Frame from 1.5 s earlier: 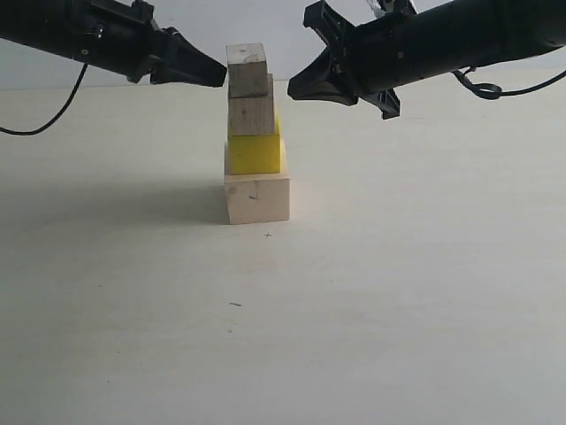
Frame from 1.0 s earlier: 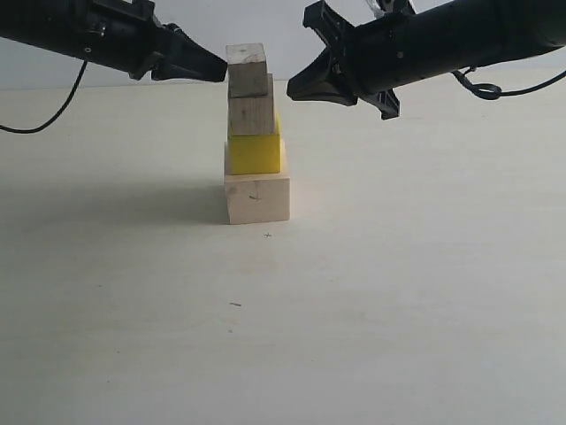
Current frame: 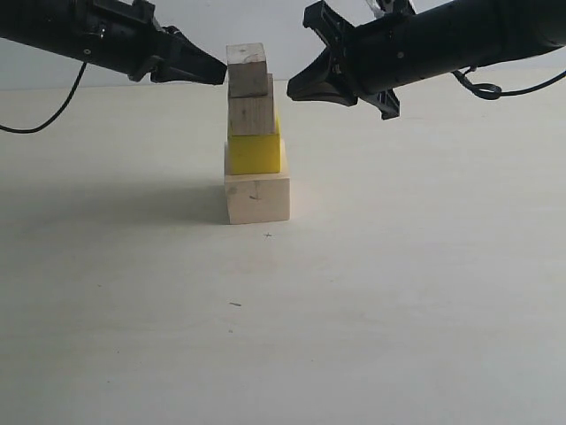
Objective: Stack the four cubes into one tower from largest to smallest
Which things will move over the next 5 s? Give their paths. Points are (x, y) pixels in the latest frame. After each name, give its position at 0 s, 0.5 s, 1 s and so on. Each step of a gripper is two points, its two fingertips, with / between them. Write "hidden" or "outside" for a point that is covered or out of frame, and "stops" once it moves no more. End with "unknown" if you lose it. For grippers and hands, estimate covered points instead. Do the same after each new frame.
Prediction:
robot's right gripper: (287, 92)/(288, 92) (288, 92)/(288, 92) (291, 91)/(291, 91) (286, 83)/(286, 83) (276, 71)/(277, 71) (297, 70)/(297, 70) (285, 61)/(286, 62) (284, 73)/(285, 73) (270, 76)/(270, 76) (271, 72)/(271, 73) (267, 70)/(267, 70)

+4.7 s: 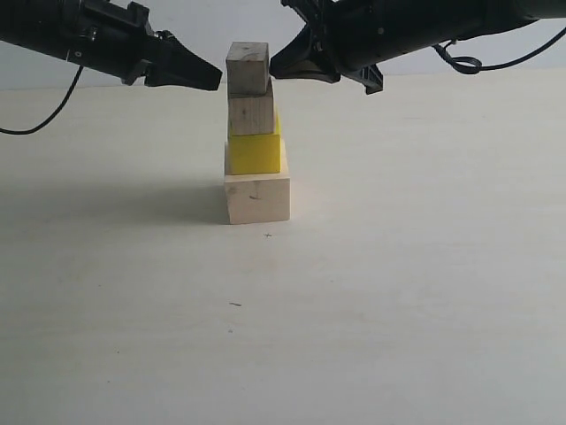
robot's left gripper: (223, 82)/(223, 82) (223, 82)/(223, 82) (231, 87)/(232, 87) (230, 88)/(230, 88) (208, 80)/(208, 80) (208, 83)/(209, 83) (208, 83)/(209, 83) (208, 83)/(209, 83) (210, 125)/(210, 125) (213, 133)/(213, 133) (223, 142)/(223, 142)
robot's right gripper: (270, 70)/(271, 71) (264, 65)/(264, 65) (265, 63)/(266, 64) (270, 73)/(271, 74) (289, 96)/(289, 96) (283, 108)/(283, 108) (277, 109)/(277, 109) (275, 110)/(275, 110) (295, 138)/(295, 138) (290, 142)/(290, 142) (282, 142)/(282, 142)

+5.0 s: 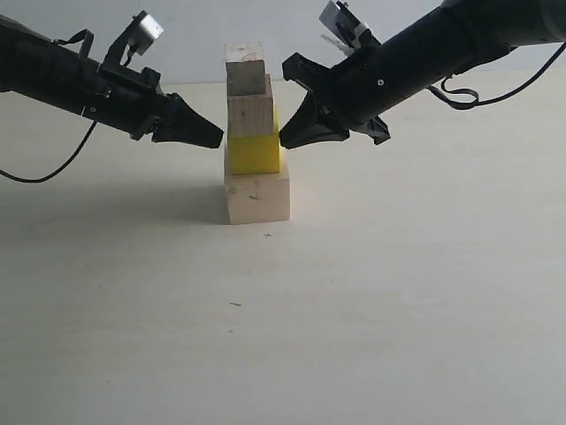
robot's right gripper: (282, 142)/(282, 142) (280, 140)/(280, 140) (284, 136)/(285, 136) (286, 150)/(286, 150) (285, 141)/(285, 141) (285, 122)/(285, 122) (282, 128)/(282, 128) (272, 137)/(272, 137) (252, 144)/(252, 145) (247, 134)/(247, 135) (248, 130)/(248, 130)

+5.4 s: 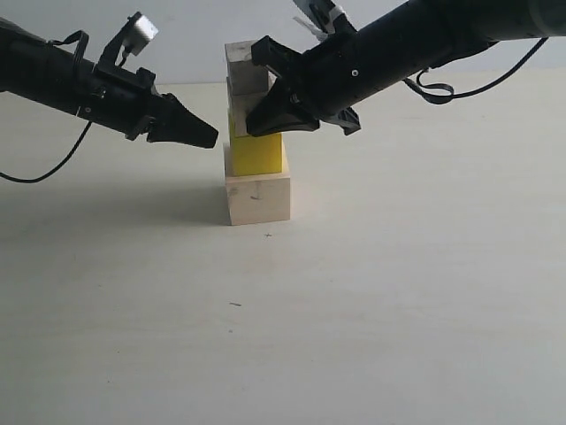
robot's left gripper: (218, 141)/(218, 141) (220, 139)/(220, 139) (220, 138)/(220, 138) (220, 138)/(220, 138) (220, 138)/(220, 138) (220, 138)/(220, 138) (220, 138)/(220, 138) (167, 85)/(167, 85) (171, 137)/(171, 137) (172, 135)/(173, 135) (173, 132)/(173, 132)
robot's right gripper: (248, 130)/(248, 130) (298, 111)/(298, 111) (297, 114)/(297, 115) (284, 119)/(284, 119) (280, 122)/(281, 122) (279, 124)/(279, 124) (278, 126)/(278, 126) (337, 83)/(338, 83) (334, 174)/(334, 174) (308, 183)/(309, 183) (303, 187)/(303, 187)

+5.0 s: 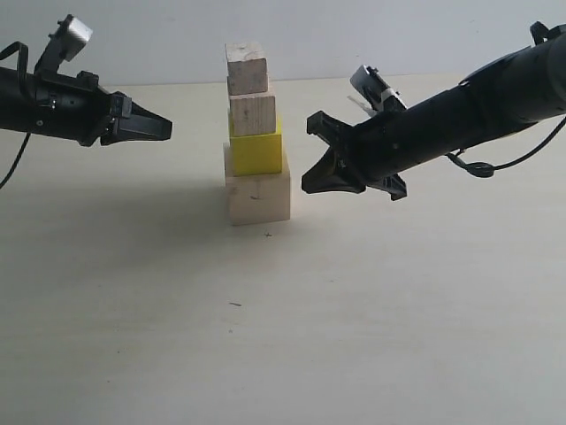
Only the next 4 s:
robot's right gripper: (304, 186)/(304, 186) (291, 191)/(291, 191) (299, 189)/(299, 189) (300, 183)/(300, 183) (300, 182)/(300, 182) (305, 179)/(305, 179) (299, 192)/(299, 192) (292, 190)/(292, 190) (292, 190)/(292, 190)

